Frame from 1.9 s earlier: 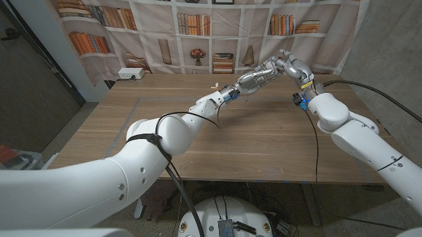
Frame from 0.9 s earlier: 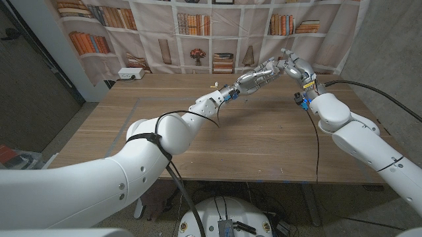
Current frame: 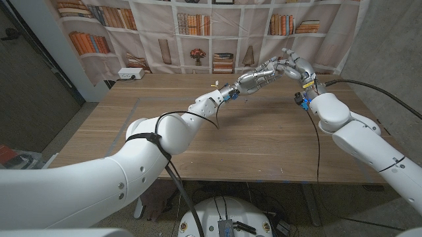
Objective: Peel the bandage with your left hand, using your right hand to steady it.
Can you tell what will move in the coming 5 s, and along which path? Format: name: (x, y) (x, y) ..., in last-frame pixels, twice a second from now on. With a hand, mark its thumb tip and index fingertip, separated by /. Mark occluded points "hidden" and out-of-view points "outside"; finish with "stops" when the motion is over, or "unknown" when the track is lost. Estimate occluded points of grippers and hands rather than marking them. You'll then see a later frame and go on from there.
right robot hand: (276, 67)/(283, 49) (276, 67)/(283, 50) (275, 68)/(284, 51) (277, 68)/(285, 53) (278, 69)/(286, 55) (280, 70)/(287, 56) (282, 70)/(289, 57) (280, 70)/(286, 58) (278, 71)/(284, 59) stops

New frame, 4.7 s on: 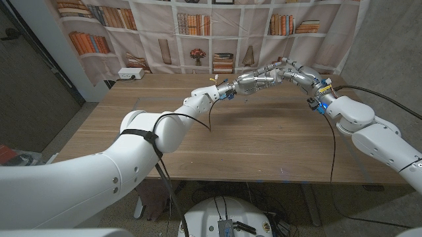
right robot hand: (277, 72)/(282, 60) (277, 73)/(281, 60) (276, 74)/(280, 60) (276, 75)/(279, 61) (277, 76)/(279, 63) (277, 76)/(279, 63) (278, 76)/(280, 63) (278, 77)/(280, 65) (278, 78)/(279, 65) (277, 79)/(278, 67) (277, 81)/(276, 68)

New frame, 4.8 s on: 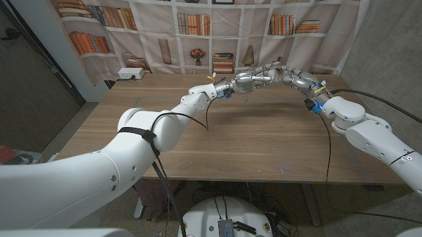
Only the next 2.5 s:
white bandage: (271, 77) (269, 76) (264, 76) (246, 76) (235, 76) (234, 76)
left robot hand: (271, 79)/(279, 63) (268, 79)/(276, 63) (262, 80)/(270, 62) (244, 80)/(252, 61) (232, 81)/(241, 61) (231, 81)/(239, 60)
right robot hand: (277, 80)/(277, 68) (278, 81)/(274, 69) (279, 80)/(278, 67) (281, 79)/(287, 68) (281, 79)/(292, 68) (278, 79)/(291, 67)

